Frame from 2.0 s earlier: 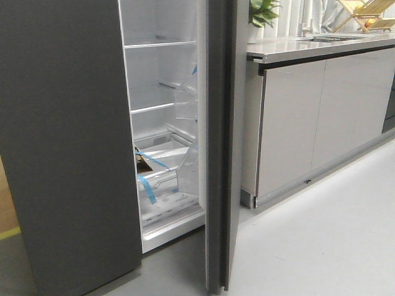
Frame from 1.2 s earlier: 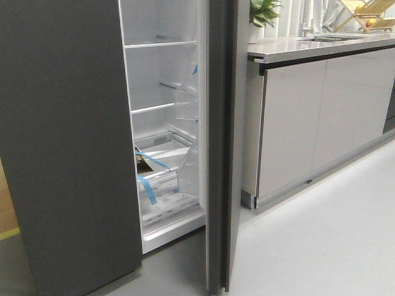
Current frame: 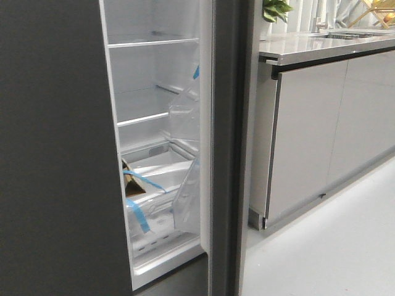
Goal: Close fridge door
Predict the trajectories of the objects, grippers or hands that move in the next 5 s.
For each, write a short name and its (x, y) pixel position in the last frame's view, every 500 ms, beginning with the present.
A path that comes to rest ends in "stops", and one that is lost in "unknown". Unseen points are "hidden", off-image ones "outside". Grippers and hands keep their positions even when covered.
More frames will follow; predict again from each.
gray fridge door: (222, 142) (213, 146) (212, 148) (219, 148) (225, 148) (228, 148) stops

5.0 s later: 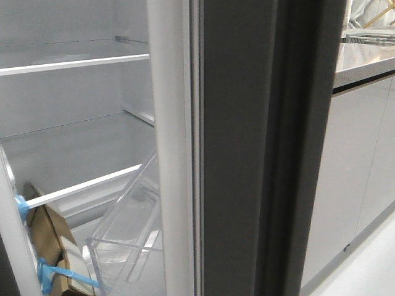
gray fridge door: (230, 148) (198, 147) (154, 143) (137, 144) stops

